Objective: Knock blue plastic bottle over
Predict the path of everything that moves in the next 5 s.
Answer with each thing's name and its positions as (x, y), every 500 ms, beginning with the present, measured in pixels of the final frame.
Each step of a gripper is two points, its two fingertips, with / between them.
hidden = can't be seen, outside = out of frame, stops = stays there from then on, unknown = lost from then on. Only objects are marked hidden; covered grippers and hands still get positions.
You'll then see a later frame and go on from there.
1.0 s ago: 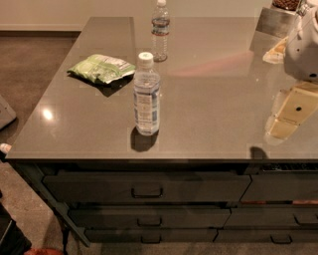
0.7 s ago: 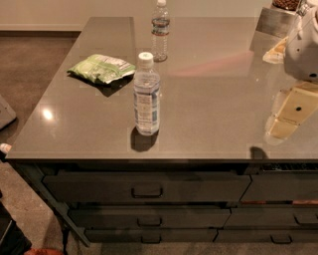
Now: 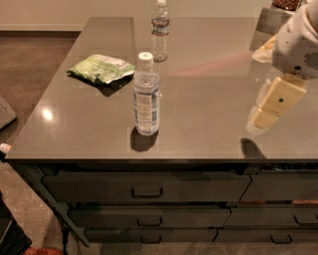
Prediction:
clear plastic bottle with blue and white label: (147, 95) (147, 95) (147, 95) (147, 95) (147, 95) (147, 95) (147, 95) (147, 93) (148, 86) (175, 67) (200, 55)
robot gripper with yellow fingers: (252, 130)/(254, 57) (231, 121)/(239, 58) (209, 115)/(223, 60) (185, 116)/(202, 67) (162, 114)/(184, 68) (149, 110)/(172, 67) (139, 105)/(160, 69) (133, 98)/(150, 71) (134, 89)/(147, 69) (159, 73)/(171, 53) (183, 62)/(192, 42)

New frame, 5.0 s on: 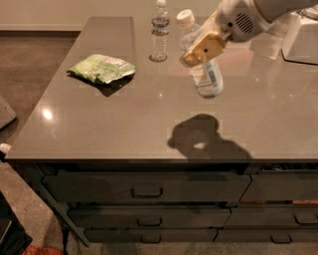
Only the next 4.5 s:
clear plastic bottle with blue and white label: (200, 55) (222, 62) (229, 71) (229, 83) (230, 95) (224, 101) (221, 108) (218, 113) (215, 118) (213, 119)
robot gripper with yellow fingers: (183, 62)/(192, 42) (203, 68)/(209, 47) (212, 80)/(215, 56) (215, 94)/(214, 68) (218, 108)/(213, 80) (217, 117)/(206, 89) (216, 127)/(201, 99) (212, 133)/(197, 105) (208, 138)/(193, 112) (205, 140)/(190, 114)

